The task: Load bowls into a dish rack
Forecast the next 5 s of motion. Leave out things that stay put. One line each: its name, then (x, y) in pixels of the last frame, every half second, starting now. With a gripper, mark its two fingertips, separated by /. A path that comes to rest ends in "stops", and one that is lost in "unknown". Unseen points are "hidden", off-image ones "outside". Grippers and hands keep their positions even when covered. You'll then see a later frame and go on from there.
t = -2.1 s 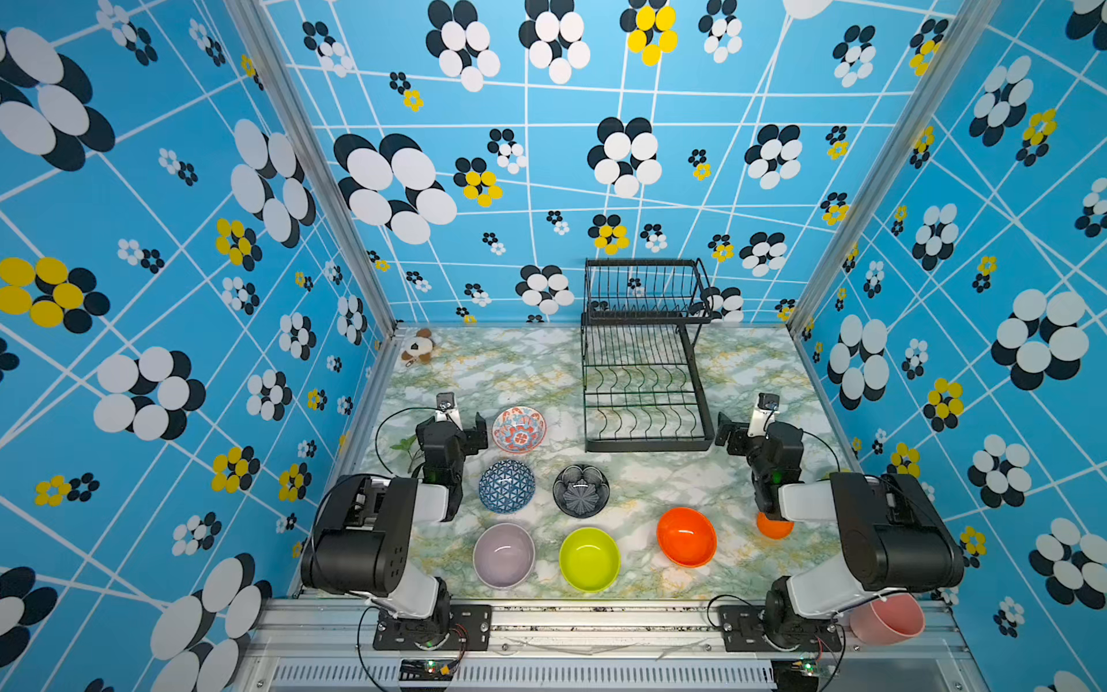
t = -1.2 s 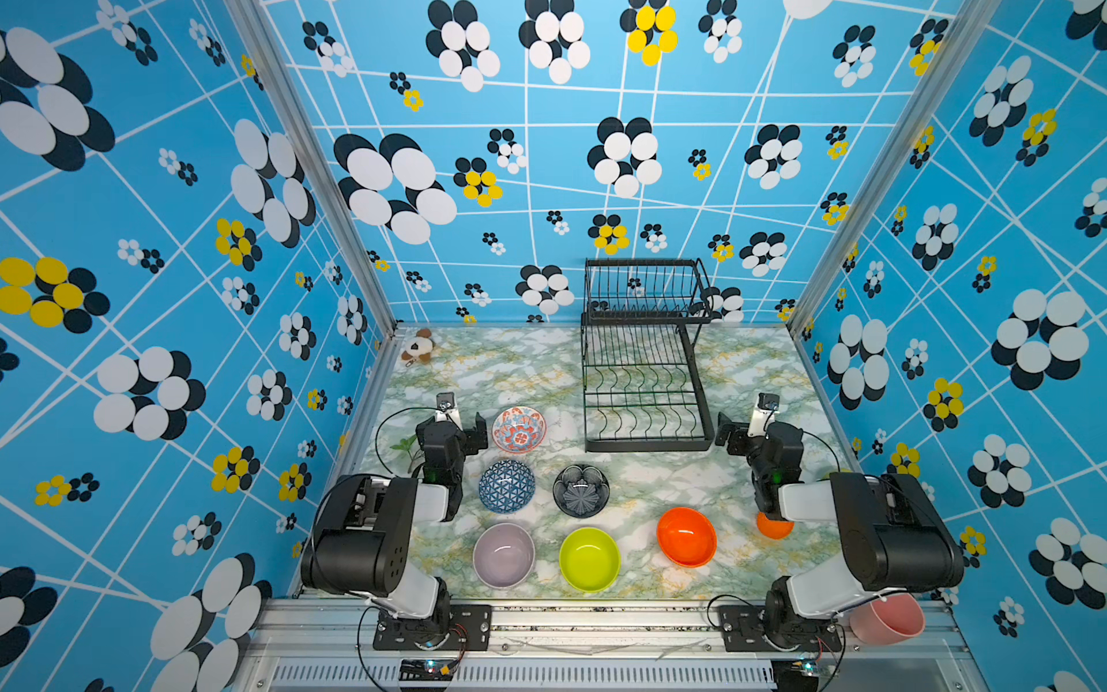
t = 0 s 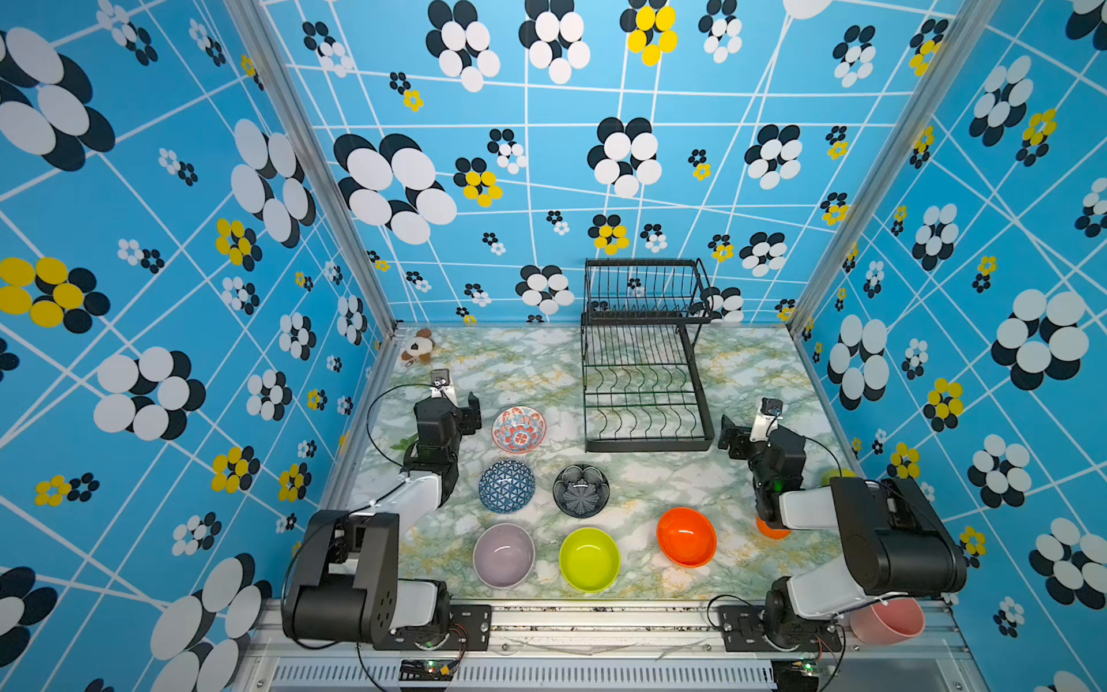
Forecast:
orange bowl: (687, 536) (687, 536) (687, 536) (687, 536) (687, 536) (687, 536) (687, 536) (686, 534) (686, 531) (689, 506) (687, 473)
robot's left gripper: (435, 398)/(471, 395) (446, 382)/(479, 379) (499, 390)/(533, 391) (577, 427)/(613, 440) (649, 483)/(678, 502) (654, 510)/(681, 526) (654, 514)/(673, 526) (661, 518)/(666, 521) (663, 518)/(665, 519) (663, 496)/(665, 497) (659, 453)/(661, 453)
robot's right gripper: (724, 417)/(764, 420) (737, 401)/(777, 405) (728, 406)/(764, 409) (726, 430)/(757, 436) (725, 445)/(756, 455) (723, 448)/(754, 459) (722, 453)/(752, 465) (721, 453)/(750, 465) (720, 453)/(748, 465) (726, 446)/(752, 456) (715, 430)/(739, 436)

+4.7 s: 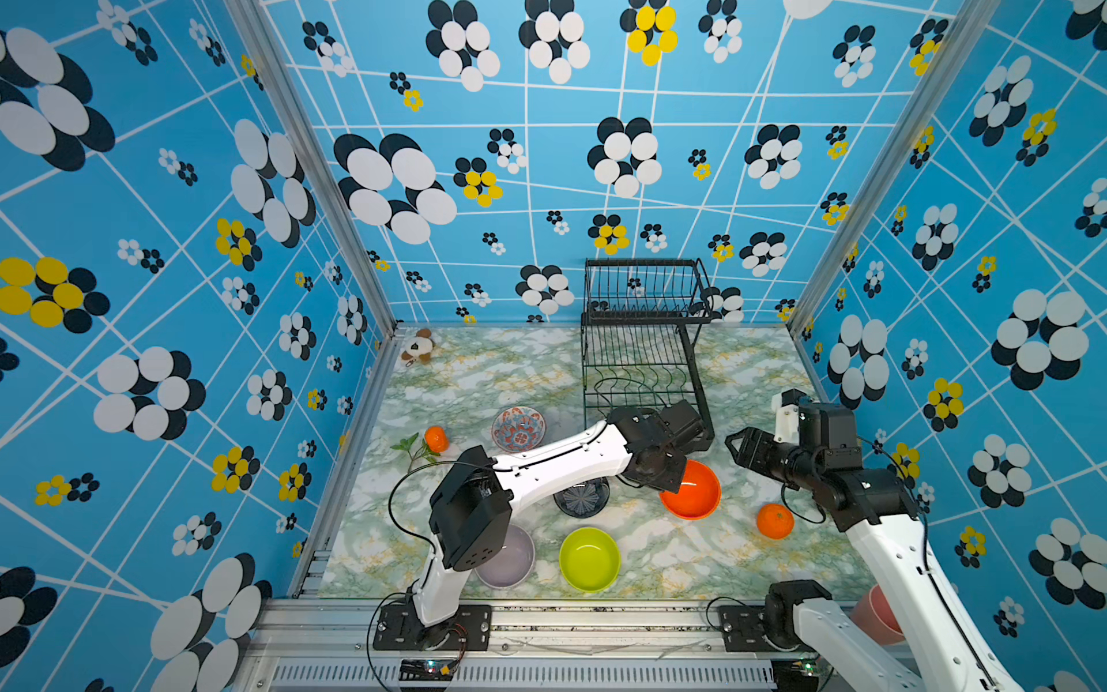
orange bowl: (690, 490) (684, 462) (679, 438) (676, 436) (676, 436) (676, 437) (677, 438) (678, 438) (680, 436) (679, 428) (676, 410)
robot's left gripper: (661, 479)/(664, 480) (657, 443)/(660, 444) (651, 437)/(653, 437) (650, 436)/(651, 436) (650, 436)/(651, 436) (650, 436)/(652, 436) (652, 437)/(654, 437) (651, 437)/(672, 438) (644, 436)/(680, 438) (618, 412)/(652, 412) (551, 393)/(576, 391)
robot's right gripper: (727, 440)/(752, 450) (702, 430)/(725, 434) (700, 434)/(717, 435) (702, 434)/(712, 435) (700, 435)/(710, 436) (700, 436)/(707, 436) (702, 438)/(705, 438) (703, 438)/(706, 439) (705, 437)/(708, 437) (704, 430)/(707, 430) (703, 406)/(706, 406)

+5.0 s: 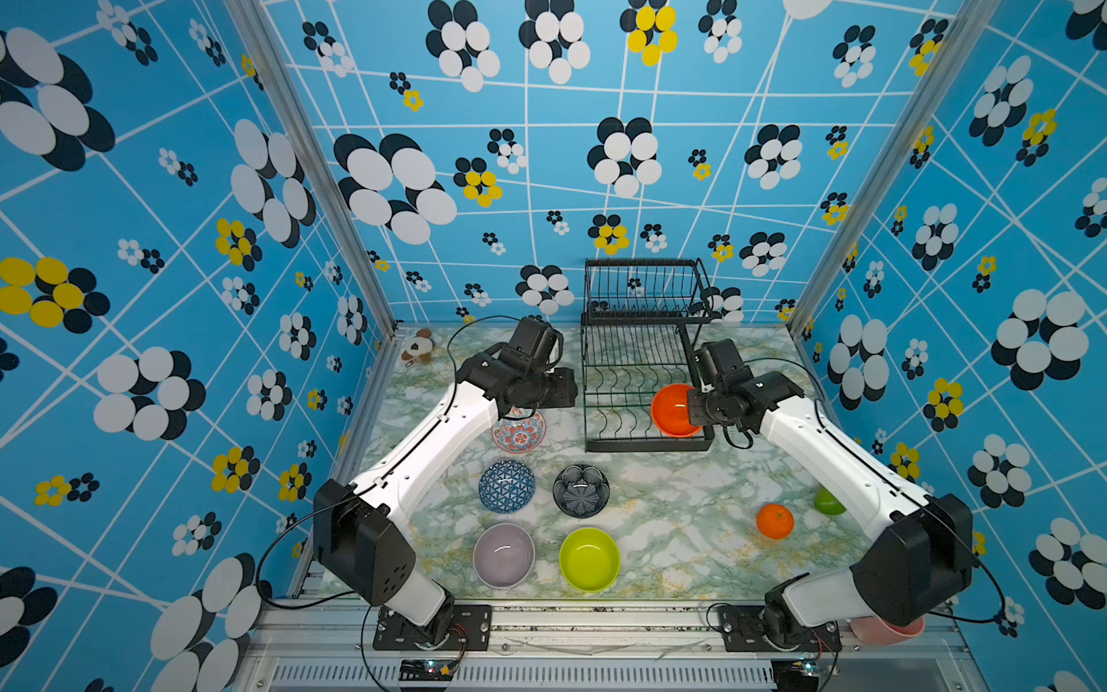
orange bowl: (676, 410) (671, 393) (671, 384) hidden hidden (666, 364) stops
robot's left gripper: (551, 393)/(576, 391) (534, 411)/(556, 411) (526, 406)/(547, 406) stops
robot's right gripper: (703, 406)/(706, 406) (695, 388)/(698, 388) (695, 376)/(698, 376) (681, 368)/(684, 367) (682, 358)/(684, 357) (680, 357)/(682, 356) stops

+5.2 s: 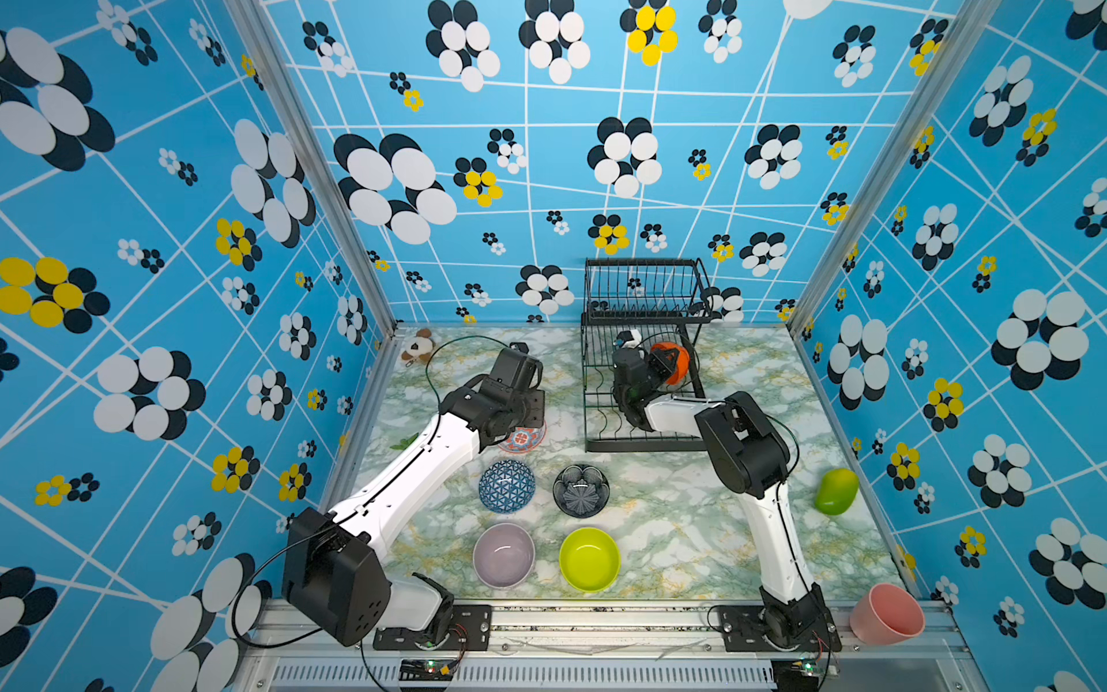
robot's right gripper: (675, 353)/(677, 351) (674, 352)/(676, 351) (673, 353)/(675, 351) (671, 354)/(674, 352) (671, 355)/(674, 352) (666, 357)/(670, 352) (664, 359)/(669, 353) (656, 362)/(664, 352) (645, 367)/(656, 353) (637, 369)/(656, 351) (637, 376)/(666, 358)

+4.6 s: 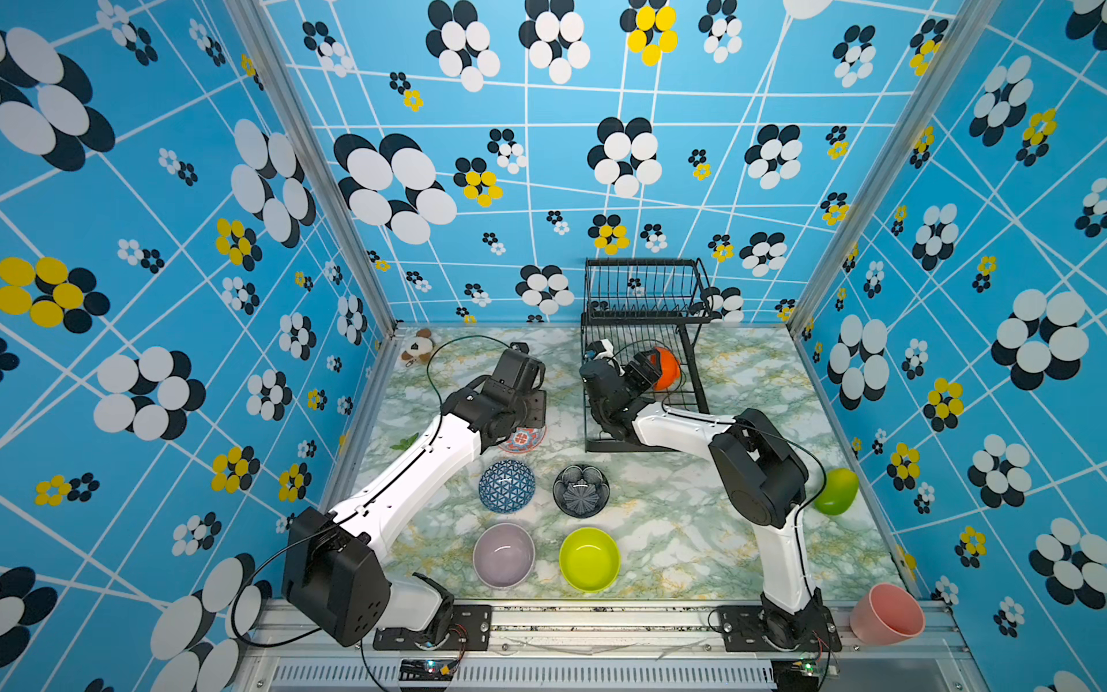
robot's left gripper: (515, 403)/(541, 405) (514, 403)/(539, 404) (514, 403)/(540, 405) (509, 412)/(536, 413) (483, 484)/(513, 479) (471, 538)/(500, 530) (469, 566)/(495, 557) (472, 578)/(493, 570) (478, 581)/(489, 576) (485, 577)/(489, 576) (485, 575)/(488, 574)
robot's right gripper: (637, 369)/(657, 351) (638, 382)/(670, 363) (629, 416)/(668, 402) (621, 445)/(659, 439) (624, 448)/(660, 445) (622, 448)/(656, 445) (619, 450)/(654, 446) stops

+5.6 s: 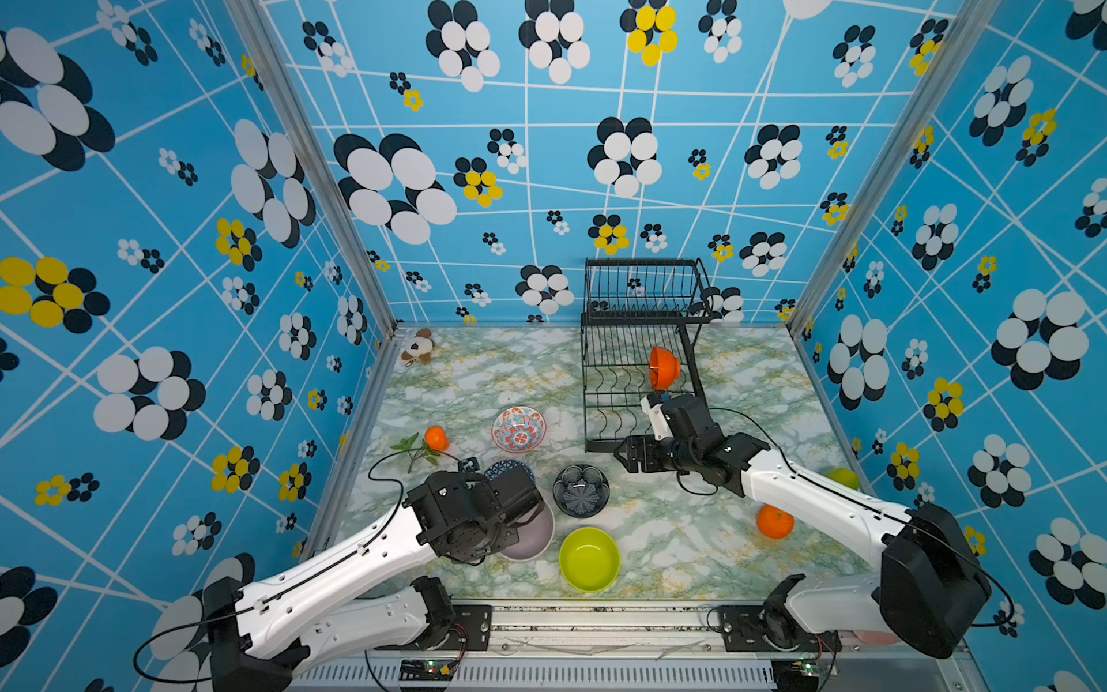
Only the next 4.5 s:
lilac bowl: (522, 529) (554, 478) (586, 427) (599, 416) stops
robot's left gripper: (490, 537)/(493, 535) (522, 449)/(525, 448) (561, 418)/(563, 418) (576, 414)/(579, 414) (571, 425)/(574, 425) stops
robot's right gripper: (615, 453)/(647, 451) (625, 440)/(658, 439) (645, 420)/(677, 421) (638, 400)/(666, 398) (617, 403)/(642, 398) (616, 414)/(631, 409) (616, 417)/(626, 413) stops

